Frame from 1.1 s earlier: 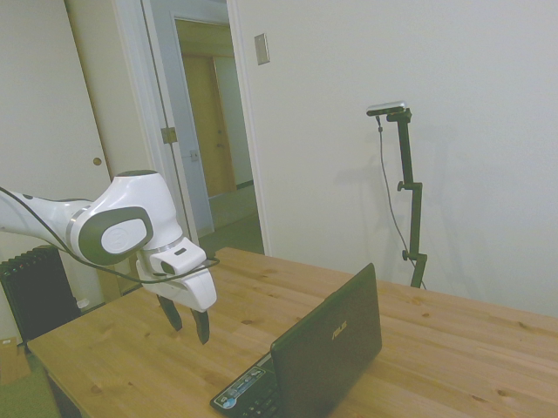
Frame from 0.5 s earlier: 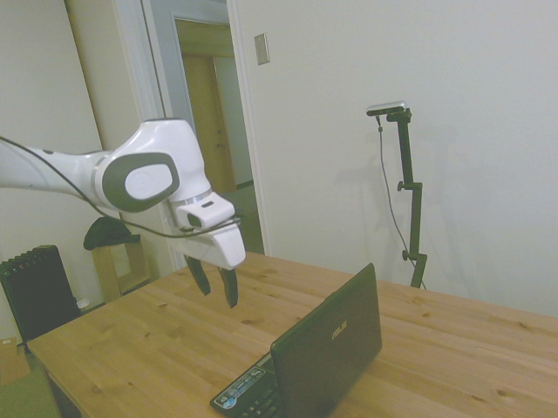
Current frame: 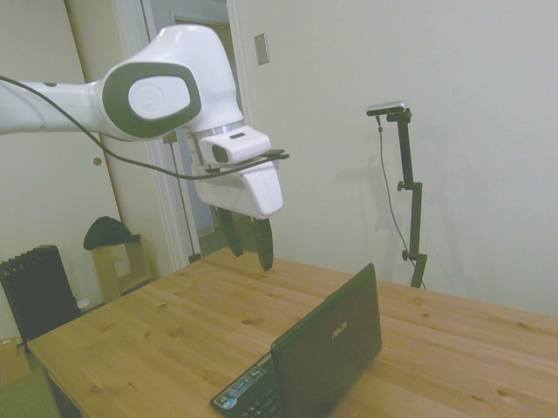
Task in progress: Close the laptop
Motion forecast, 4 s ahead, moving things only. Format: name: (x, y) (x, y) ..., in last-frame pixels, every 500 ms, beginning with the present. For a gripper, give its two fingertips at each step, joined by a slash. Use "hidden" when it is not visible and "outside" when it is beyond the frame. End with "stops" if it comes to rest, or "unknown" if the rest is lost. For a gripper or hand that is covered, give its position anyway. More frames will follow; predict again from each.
black ASUS laptop: (309, 356) (309, 356) (309, 356) (309, 356) (309, 356) (309, 356) (309, 356) (300, 358) (294, 372)
robot gripper: (238, 257)/(266, 271) (319, 309)/(367, 344) (361, 344)/(416, 385) (378, 365)/(431, 402) (375, 368)/(416, 395) (363, 357)/(387, 373) (350, 346)/(357, 351) (317, 329)/(321, 331) (298, 344)/(301, 346)

